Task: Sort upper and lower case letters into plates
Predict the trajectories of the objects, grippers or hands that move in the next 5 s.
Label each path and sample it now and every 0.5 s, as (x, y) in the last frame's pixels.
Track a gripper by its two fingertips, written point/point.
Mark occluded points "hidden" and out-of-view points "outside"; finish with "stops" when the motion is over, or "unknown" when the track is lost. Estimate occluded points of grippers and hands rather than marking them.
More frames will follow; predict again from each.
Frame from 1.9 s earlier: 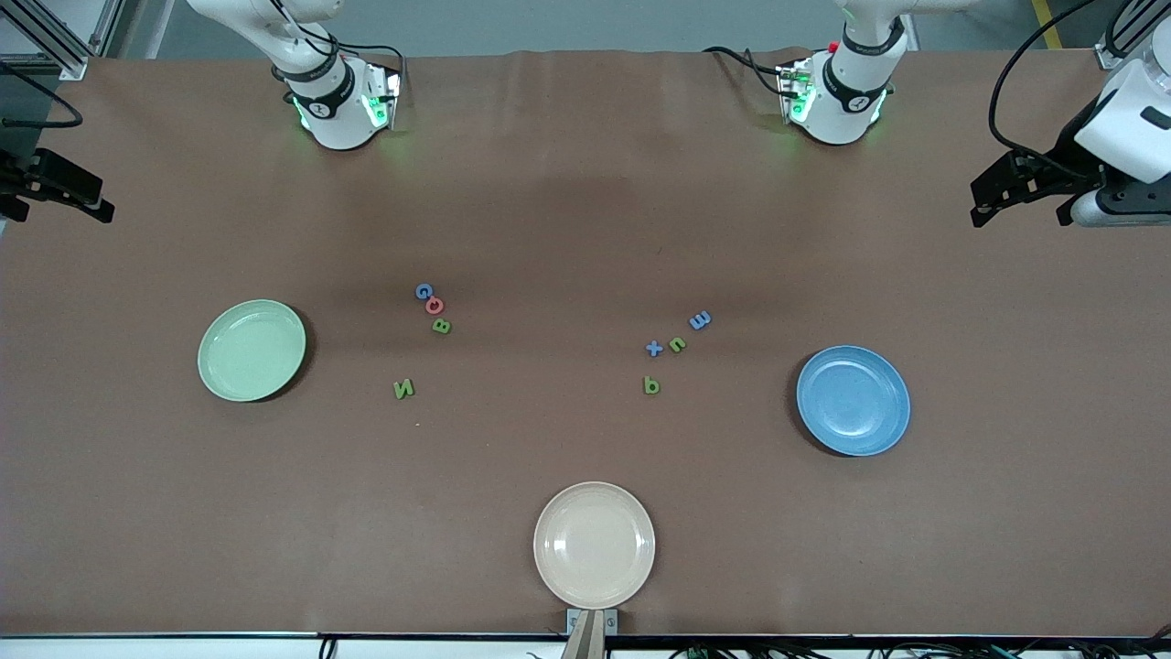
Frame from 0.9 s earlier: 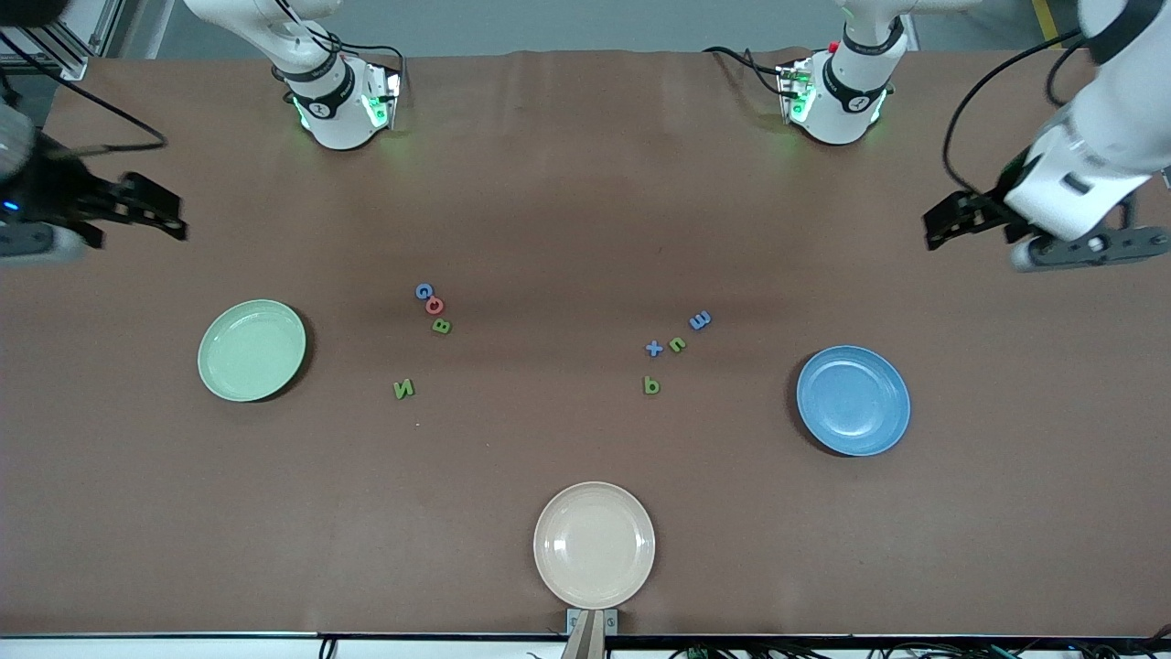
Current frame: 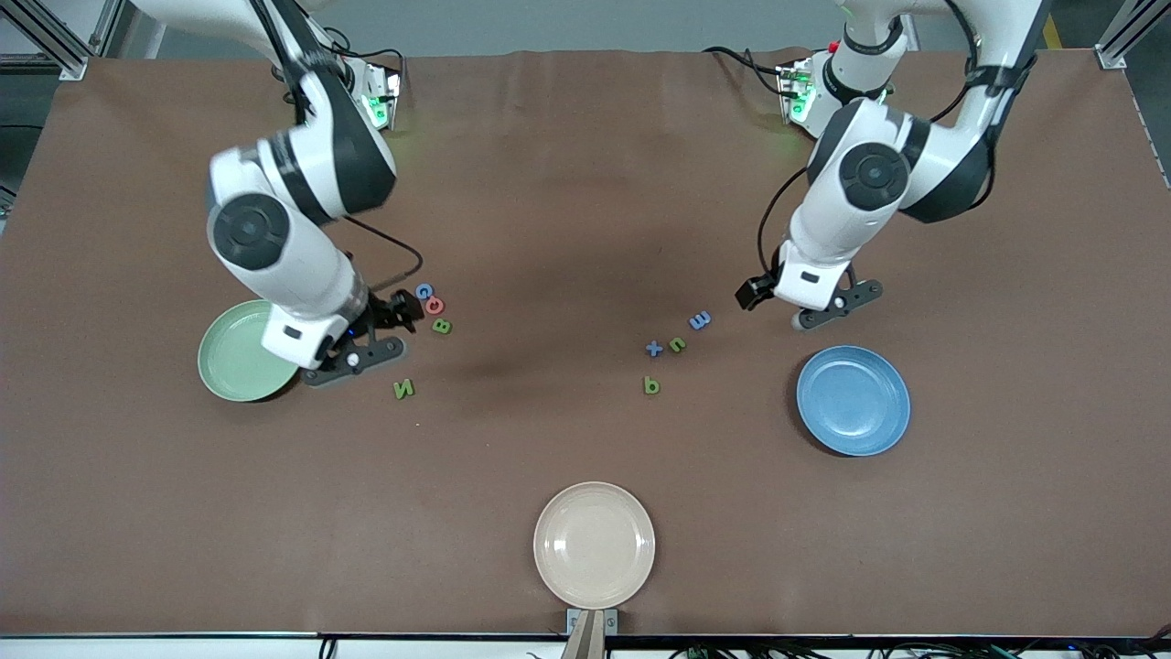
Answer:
blue letter m: (699, 320) hidden (699, 320) hidden hidden hidden hidden hidden hidden hidden (858, 384)
robot's left gripper: (749, 305)/(796, 283) (705, 325)/(743, 299) (686, 323)/(719, 298) (685, 324)/(716, 300) (688, 324)/(714, 305) (695, 329)/(709, 317) (747, 361)/(762, 348) (850, 390)/(867, 377) (851, 394)/(884, 369) (777, 384)/(811, 352) (694, 358)/(720, 325)
robot's right gripper: (353, 348)/(410, 327) (392, 379)/(438, 361) (370, 396)/(414, 379) (382, 397)/(424, 380) (397, 396)/(416, 389) (395, 394)/(411, 388) (274, 373)/(289, 364) (248, 349)/(263, 341) (259, 342)/(273, 334) (247, 342)/(280, 325) (280, 329)/(327, 318)

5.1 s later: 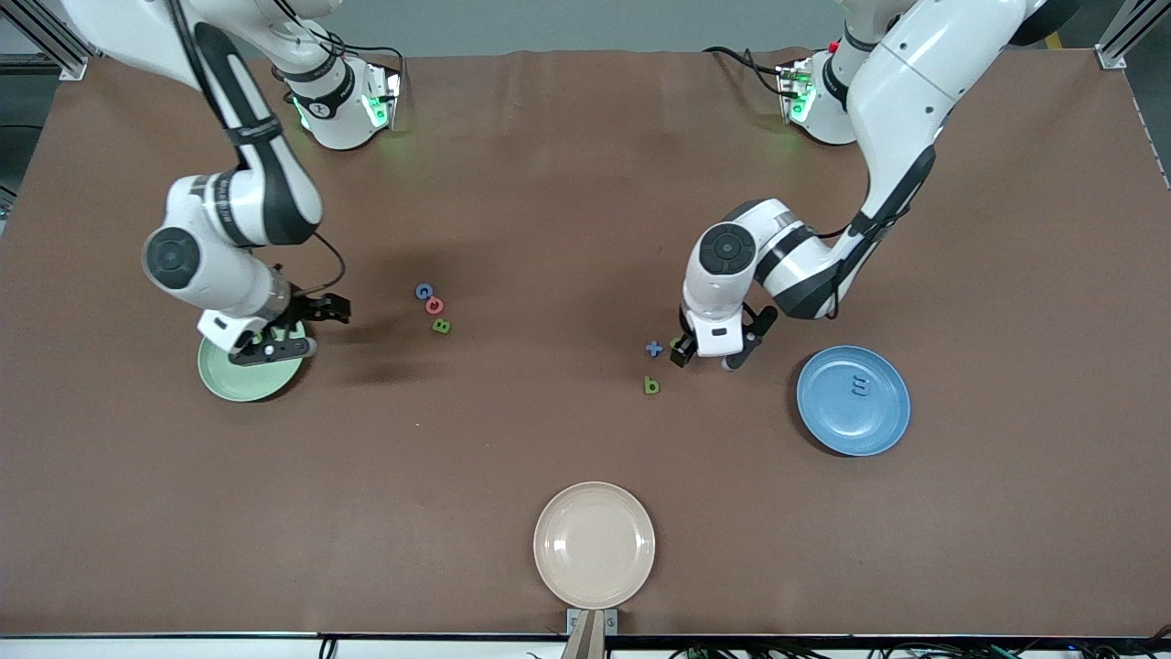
robot's left gripper: (686, 358)/(711, 325) (671, 359)/(691, 332) (676, 354)/(683, 344) (727, 383)/(734, 372) (812, 405)/(821, 394) (847, 406)/(864, 384) (780, 399)/(808, 360) (688, 364)/(715, 330) (652, 360)/(676, 332) (647, 356)/(666, 335) (654, 358)/(663, 348)
robot's right gripper: (295, 327)/(343, 319) (374, 329)/(420, 335) (408, 328)/(451, 339) (422, 324)/(459, 333) (429, 326)/(456, 333) (433, 328)/(455, 333) (437, 329)/(453, 333) (419, 331)/(436, 334) (329, 331)/(347, 332) (254, 342)/(272, 342) (265, 350)/(282, 349)

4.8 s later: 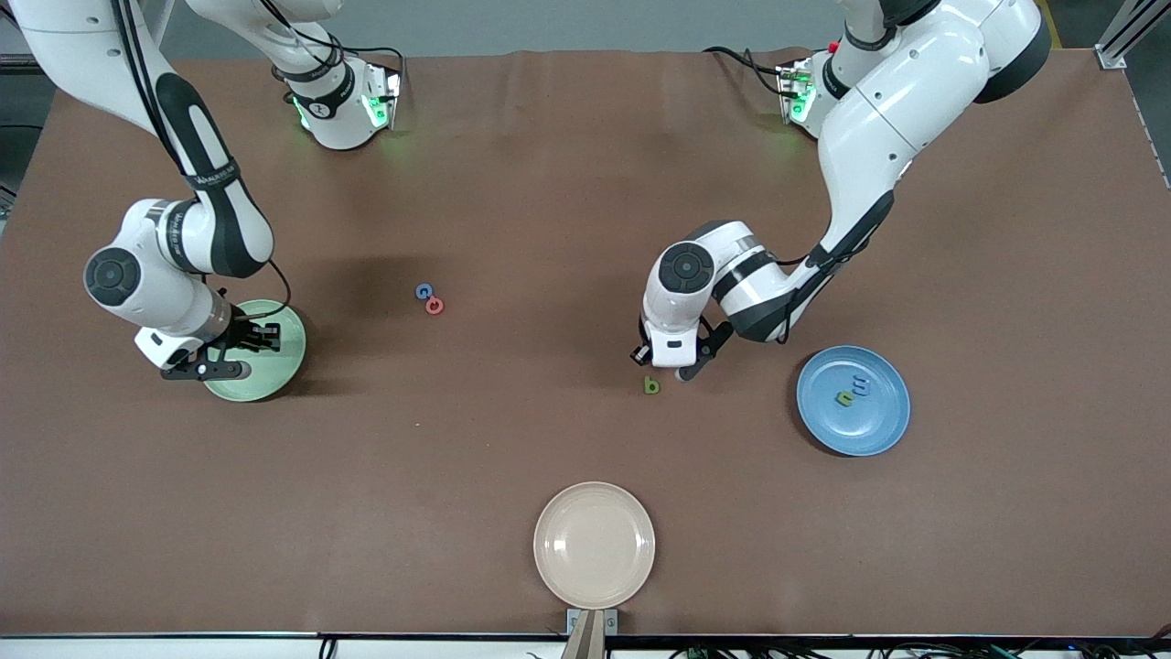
robot's left gripper: (650, 354)/(661, 342) (678, 374)/(686, 364) (780, 389)/(790, 378) (837, 386)/(848, 376) (833, 377)/(849, 363) (803, 383)/(841, 350) (720, 387)/(753, 350) (655, 388)/(690, 357) (641, 396)/(670, 372) (639, 391)/(661, 373) (644, 389)/(656, 379)
robot's right gripper: (259, 348)/(276, 347) (268, 351)/(285, 350) (271, 350)/(288, 349) (262, 345)/(301, 341) (330, 322)/(379, 304) (394, 318)/(438, 295) (413, 318)/(454, 297) (418, 315)/(458, 295) (425, 313)/(452, 300) stops

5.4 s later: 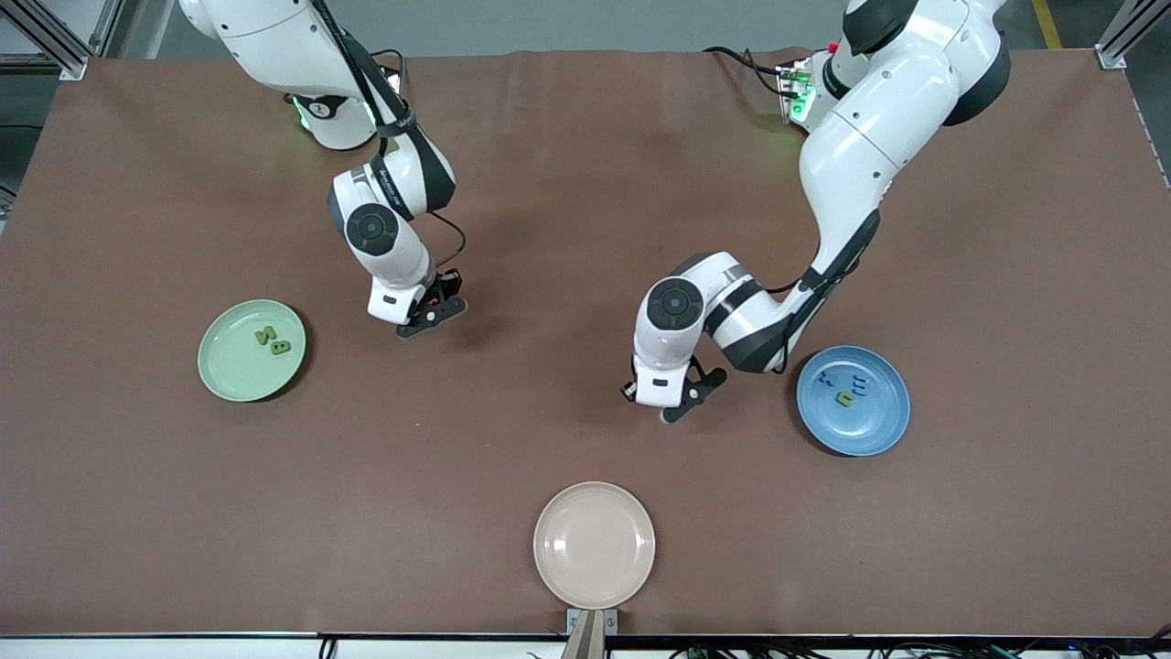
robot's left gripper: (646, 391)/(656, 383) (697, 412)/(708, 402) (802, 400)/(815, 392) (874, 399)/(888, 392) (881, 402)/(896, 395) (872, 409)/(913, 389) (879, 425)/(928, 400) (926, 413)/(988, 389) (1005, 358)/(1078, 338) (1013, 296)/(1097, 288) (989, 245)/(1068, 239)
robot's right gripper: (430, 311)/(446, 303) (400, 316)/(417, 310) (304, 322)/(322, 316) (235, 329)/(254, 324) (218, 339)/(236, 334) (222, 341)/(240, 337) (219, 341)/(250, 333) (235, 330)/(281, 319) (325, 312)/(372, 311) (385, 299)/(430, 303) (391, 292)/(435, 298)

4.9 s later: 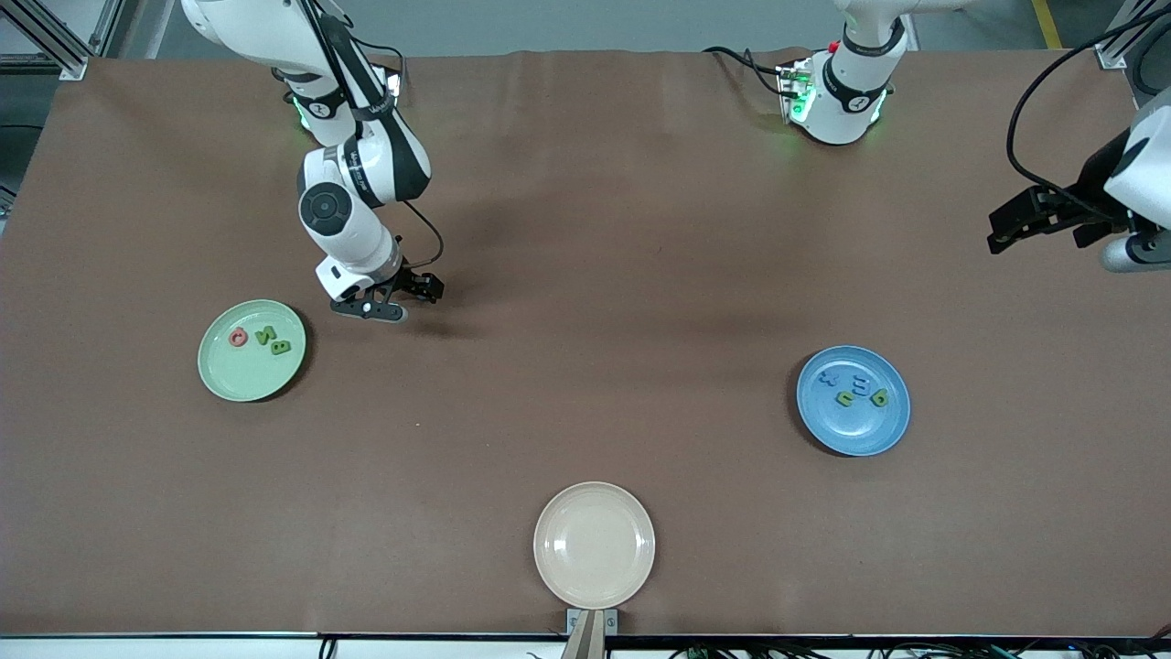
robot's left gripper: (992, 248)/(1071, 242) (985, 230)/(1063, 224) (980, 240)/(1059, 235) (969, 251)/(1046, 247) (968, 249)/(1046, 244) (962, 253)/(1039, 250) stops
robot's right gripper: (390, 293)/(434, 299) (401, 291)/(438, 296) (411, 293)/(434, 296) (416, 293)/(432, 295) (414, 292)/(430, 294) (299, 323)/(317, 322) (216, 350)/(235, 348) (230, 372)/(248, 370) (242, 375)/(260, 373) (240, 366)/(282, 358) (213, 307)/(268, 304)

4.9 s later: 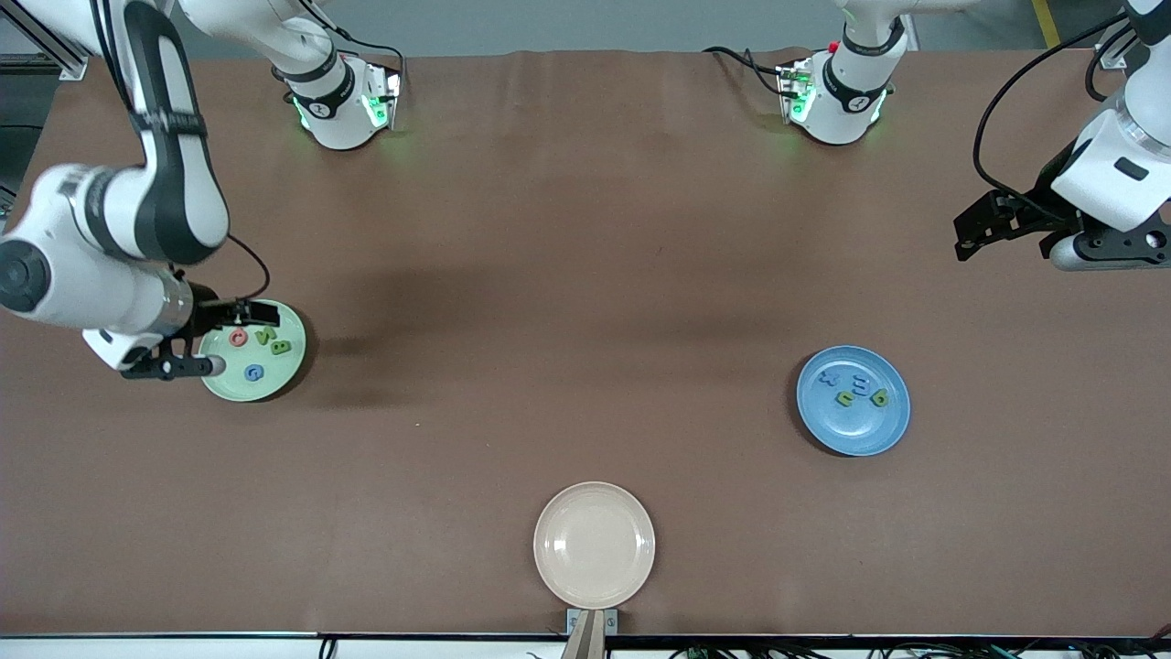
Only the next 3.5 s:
robot's right gripper: (224, 325)/(276, 322) (147, 256)/(211, 250) (109, 243)/(176, 240) (106, 244)/(173, 240) (95, 249)/(163, 246) (20, 241)/(96, 241) stops

